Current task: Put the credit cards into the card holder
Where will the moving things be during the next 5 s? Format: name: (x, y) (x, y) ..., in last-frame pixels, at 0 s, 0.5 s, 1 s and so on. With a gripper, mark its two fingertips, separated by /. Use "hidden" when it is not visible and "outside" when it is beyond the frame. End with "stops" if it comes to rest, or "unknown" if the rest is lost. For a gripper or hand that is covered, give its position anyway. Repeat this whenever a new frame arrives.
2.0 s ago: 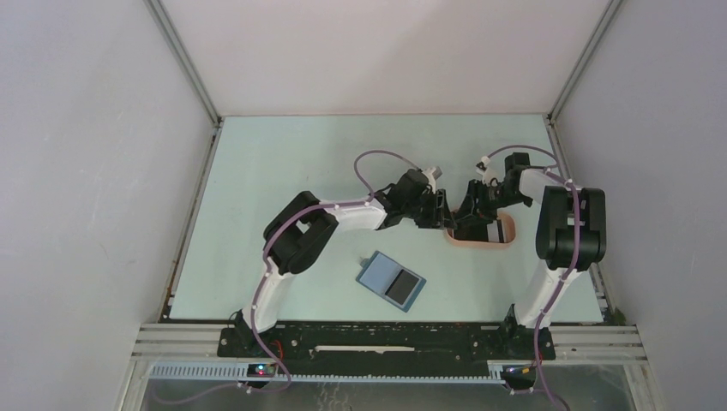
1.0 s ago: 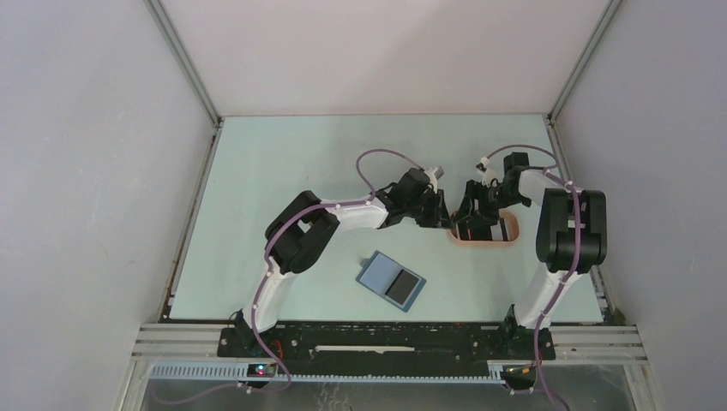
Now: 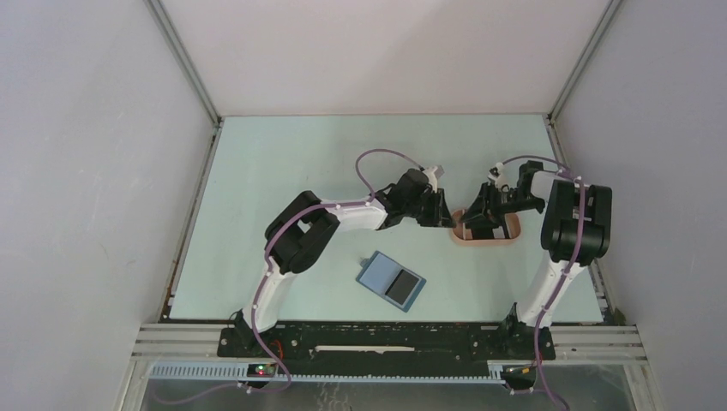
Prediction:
black credit card: (482, 228) (484, 227) (484, 227) (484, 227) (485, 226) (492, 212) (469, 222) (431, 258) (418, 277) stops
robot's left gripper: (452, 225)/(455, 225) (450, 225)/(453, 225) (450, 221)/(454, 221) (445, 223)/(448, 223) (444, 222)/(447, 222) (427, 212)/(431, 213) (355, 209)/(377, 222) (347, 254)/(365, 260) (349, 262)/(369, 269) (347, 259)/(367, 275) (360, 260)/(370, 267)
robot's right gripper: (461, 220)/(466, 225) (470, 219)/(476, 226) (472, 222)/(475, 226) (476, 223)/(478, 226) (480, 224)/(480, 224) (495, 211)/(495, 211) (483, 204)/(483, 204) (431, 264)/(431, 264) (418, 275)/(418, 275) stops

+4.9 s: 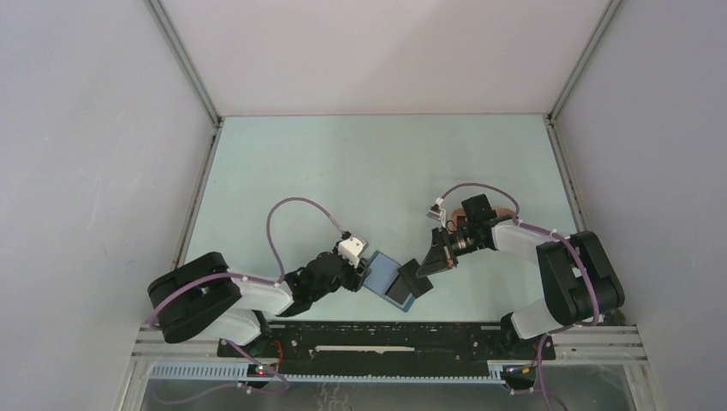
blue card holder: (391, 280) (386, 278) (381, 275) (381, 275) (382, 275) (382, 275) (384, 274) (389, 270) (395, 266) stops
black credit card: (416, 278) (413, 276) (410, 275) (404, 275) (396, 274) (393, 272) (392, 270) (393, 266) stops
robot's left gripper: (359, 260)/(371, 269) (362, 260)/(362, 260) (348, 261)/(348, 261) (346, 265)/(346, 265) (341, 277)/(355, 272) (345, 278)/(360, 277) (349, 279)/(363, 278) (362, 279)/(369, 278) (364, 279)/(371, 278) stops
robot's right gripper: (416, 274)/(416, 274) (415, 276)/(415, 276) (412, 271)/(412, 271) (405, 271)/(405, 271) (397, 271)/(397, 271) (394, 269)/(394, 269) (393, 267)/(393, 267) stops

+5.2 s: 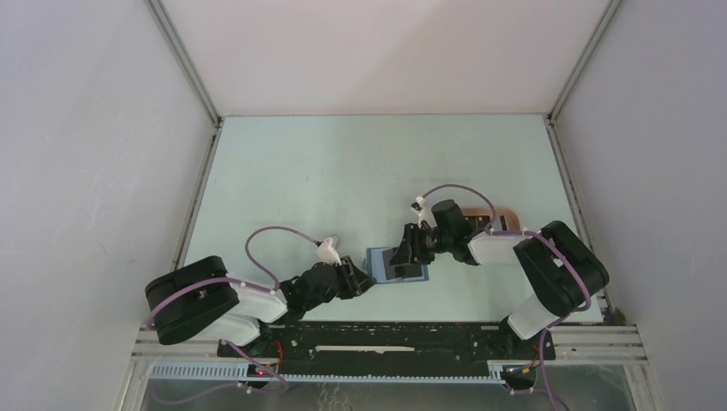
black credit card: (393, 263) (390, 265) (388, 266) (385, 268) (384, 268) stops
robot's left gripper: (369, 280)/(375, 279) (368, 281)/(375, 280) (368, 282)/(374, 281) (367, 282)/(373, 281) (366, 282)/(372, 281) (363, 284)/(370, 283) (356, 279)/(368, 278) (353, 277)/(364, 276) (359, 278)/(367, 278) (367, 286)/(376, 286) (369, 277)/(379, 276)
robot's right gripper: (390, 264)/(397, 264) (387, 267)/(397, 265) (380, 273)/(393, 268) (375, 279)/(392, 270) (374, 282)/(391, 274) (380, 278)/(396, 268) (384, 275)/(396, 264) (389, 271)/(398, 263) stops

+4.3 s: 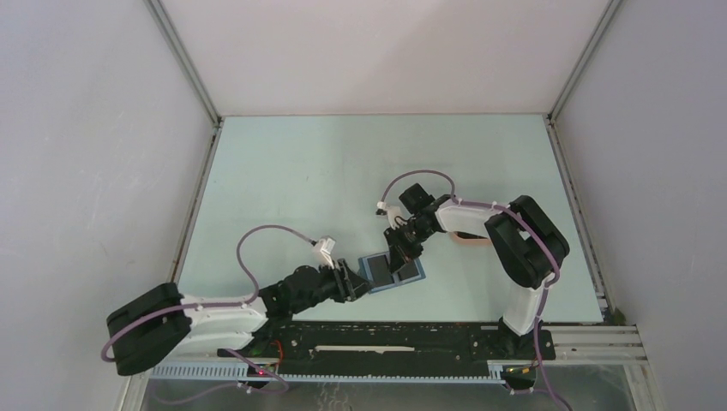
robot's left gripper: (365, 282)/(374, 282) (369, 280)/(378, 280) (371, 273)/(381, 273) (367, 276)/(379, 274) (368, 271)/(378, 270) (367, 274)/(377, 272) (368, 273)/(378, 271) (369, 273)/(379, 271) (370, 273)/(379, 271) (371, 272)/(381, 271) (376, 269)/(385, 267)

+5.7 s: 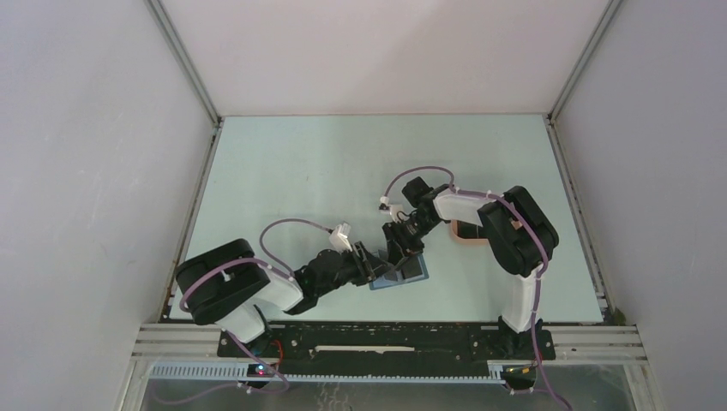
black credit card: (387, 266) (398, 261) (406, 259) stops
black credit card: (467, 227) (467, 227) (467, 227) (467, 227) (467, 227) (467, 227) (464, 227) (460, 227) (454, 228) stops
robot's left gripper: (386, 267)/(393, 264) (396, 259)/(403, 257) (413, 255)/(421, 253) (407, 243)/(415, 244) (355, 212)/(379, 222) (336, 224)/(361, 232) stops
robot's right gripper: (389, 269)/(396, 268) (399, 250)/(407, 248) (422, 225)/(429, 224) (444, 205)/(452, 200) (475, 203)/(488, 202) (471, 214)/(484, 217) (467, 217)/(478, 221) (460, 218)/(470, 222) (454, 215)/(462, 220) (453, 214)/(457, 217) (450, 218)/(455, 220)

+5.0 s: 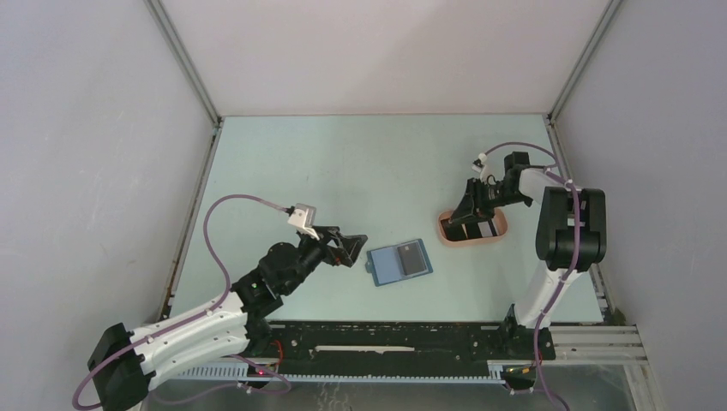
pink oval tray: (473, 226) (473, 226) (469, 227) (461, 228) stops
black credit card: (452, 228) (452, 228) (449, 229) (443, 230) (440, 229) (440, 228) (452, 213) (444, 206) (421, 219) (417, 221) (412, 222)
robot's left gripper: (340, 227)/(364, 234) (340, 228)/(364, 235) (339, 228)/(363, 235) (339, 228)/(363, 235) (340, 229)/(364, 235) (340, 229)/(364, 236) (341, 230)/(365, 237) (360, 233)/(379, 240) (383, 219)/(394, 219) (407, 213)/(412, 213) (413, 213)/(413, 213)
robot's right gripper: (451, 219)/(456, 221) (458, 221)/(468, 222) (449, 222)/(457, 226) (444, 219)/(450, 223) (438, 221)/(443, 225) (435, 232)/(437, 232) (450, 214)/(450, 214) (441, 206)/(441, 206) (418, 220)/(418, 220) (414, 224)/(414, 224) (414, 227)/(413, 227)

